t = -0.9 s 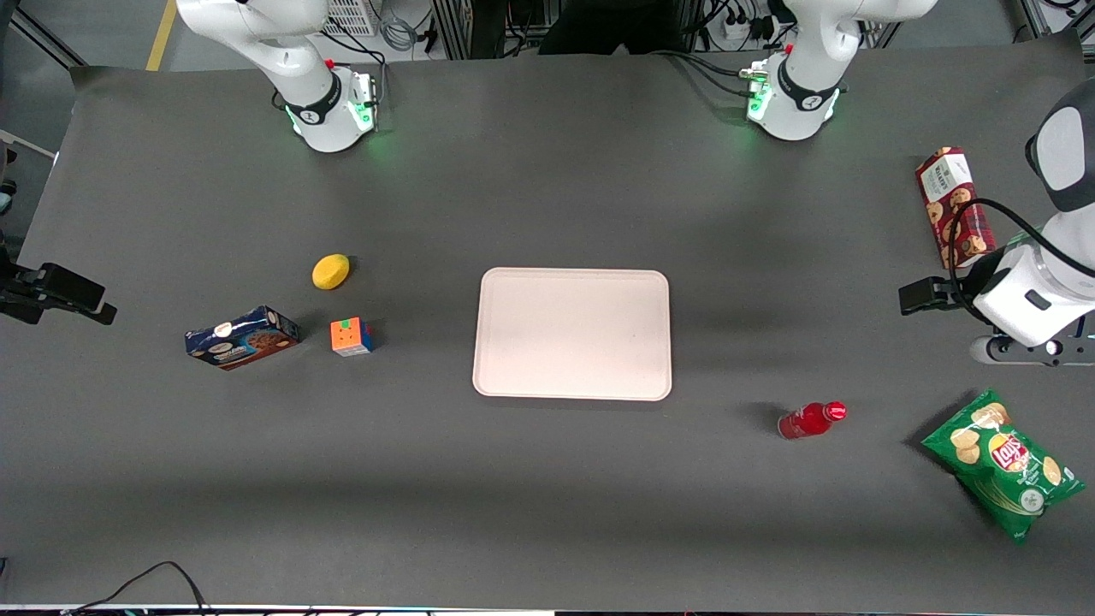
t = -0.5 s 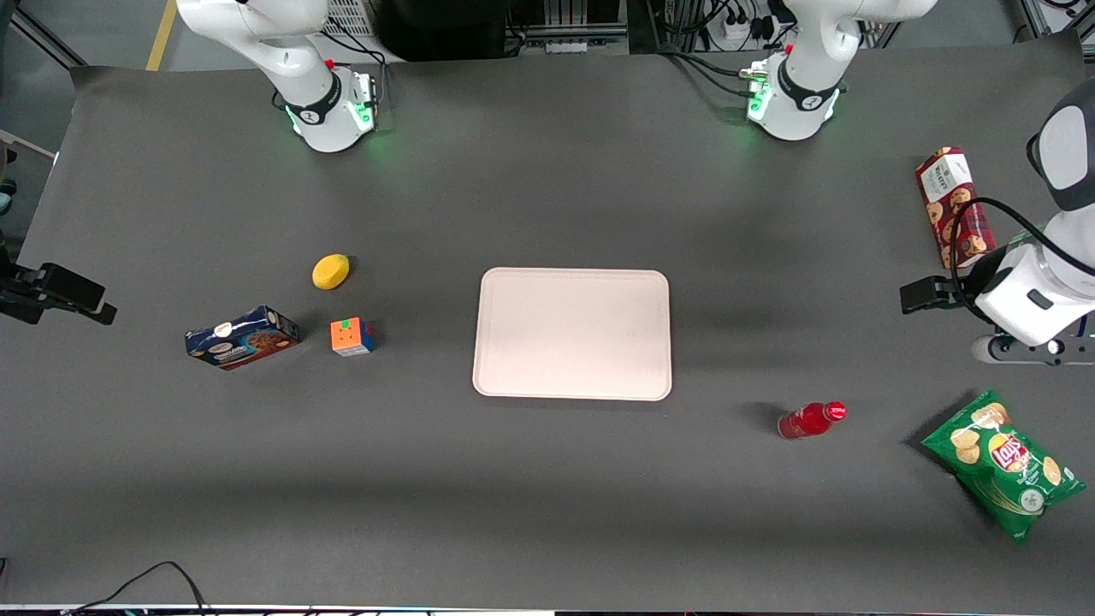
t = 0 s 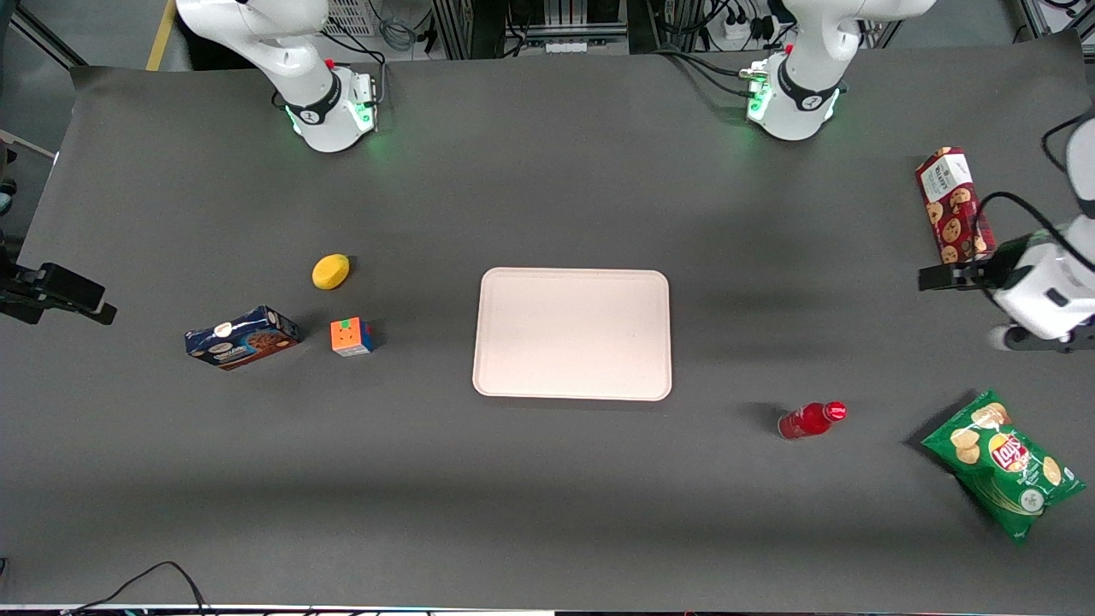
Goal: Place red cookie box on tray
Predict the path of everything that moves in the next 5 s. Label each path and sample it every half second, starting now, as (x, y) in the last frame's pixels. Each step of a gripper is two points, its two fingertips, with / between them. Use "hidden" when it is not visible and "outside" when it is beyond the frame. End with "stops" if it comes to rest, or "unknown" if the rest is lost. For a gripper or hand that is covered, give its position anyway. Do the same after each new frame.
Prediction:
red cookie box: (955, 209) (955, 209) (955, 209) (955, 209) (955, 209) (956, 211) (943, 228) (861, 263) (778, 297) (701, 321) (662, 324)
gripper: (922, 284)/(987, 282) (973, 263)/(1032, 261) (972, 213)/(1023, 212) (950, 191)/(994, 190) (940, 199)/(981, 199) (948, 203)/(965, 203) (962, 223)/(968, 224) (898, 279)/(903, 280) (774, 292)/(779, 293) (693, 319)/(697, 320) (658, 316)/(662, 316)

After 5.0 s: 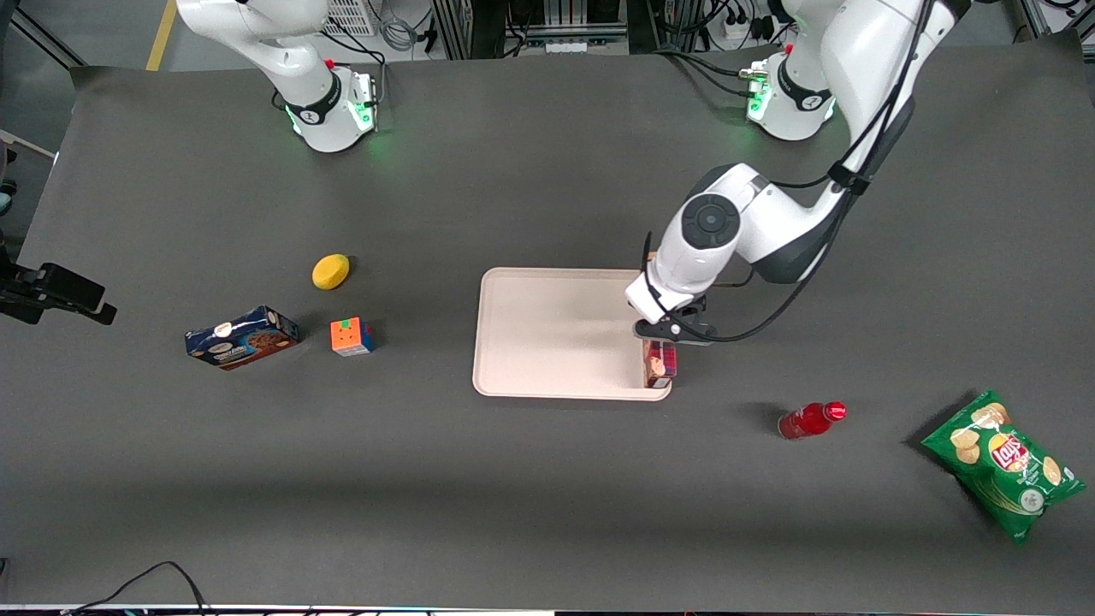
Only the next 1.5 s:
gripper: (656, 316)/(660, 316) (644, 318)/(648, 318) (644, 321)/(652, 322) (651, 344)/(697, 345)

